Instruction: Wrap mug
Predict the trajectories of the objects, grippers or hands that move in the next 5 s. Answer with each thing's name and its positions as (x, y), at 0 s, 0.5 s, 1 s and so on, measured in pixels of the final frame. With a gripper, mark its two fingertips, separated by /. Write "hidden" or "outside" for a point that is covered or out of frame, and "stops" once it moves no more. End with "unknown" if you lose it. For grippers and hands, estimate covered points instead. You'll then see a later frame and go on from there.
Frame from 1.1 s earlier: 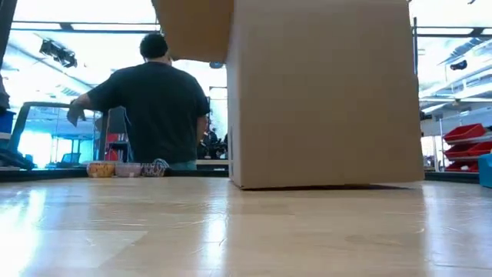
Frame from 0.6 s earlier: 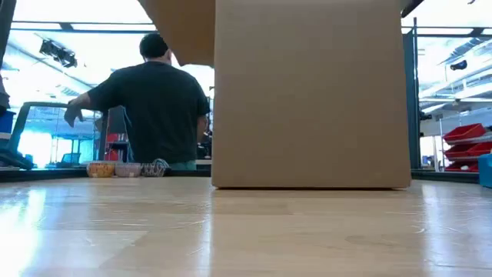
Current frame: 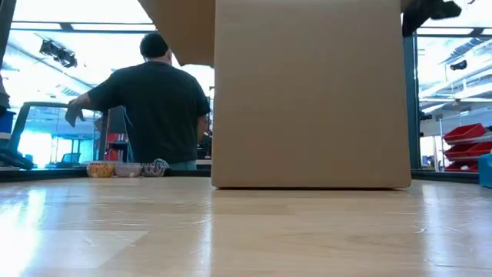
cardboard box: (304, 86) (300, 86) (295, 86) (291, 86) (286, 86) (279, 86) (271, 86) (265, 86) stops
left gripper: outside outside outside outside outside outside (204, 9)/(198, 23) outside outside (153, 8)/(141, 37) (131, 44)/(145, 62)
right gripper: (381, 17)/(388, 32) outside outside outside outside outside outside outside outside (409, 45)/(402, 75) (388, 72)/(401, 91)

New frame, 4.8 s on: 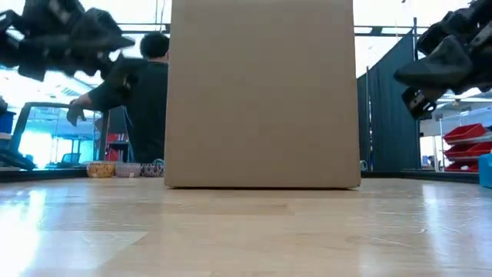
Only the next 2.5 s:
left gripper: (136, 42)/(148, 63) (123, 48)/(141, 62) (98, 18)/(119, 34) (95, 12)/(116, 28) (92, 7)/(114, 22) (89, 2)/(111, 17)
right gripper: (394, 75)/(402, 95) (381, 66)/(401, 86) stops

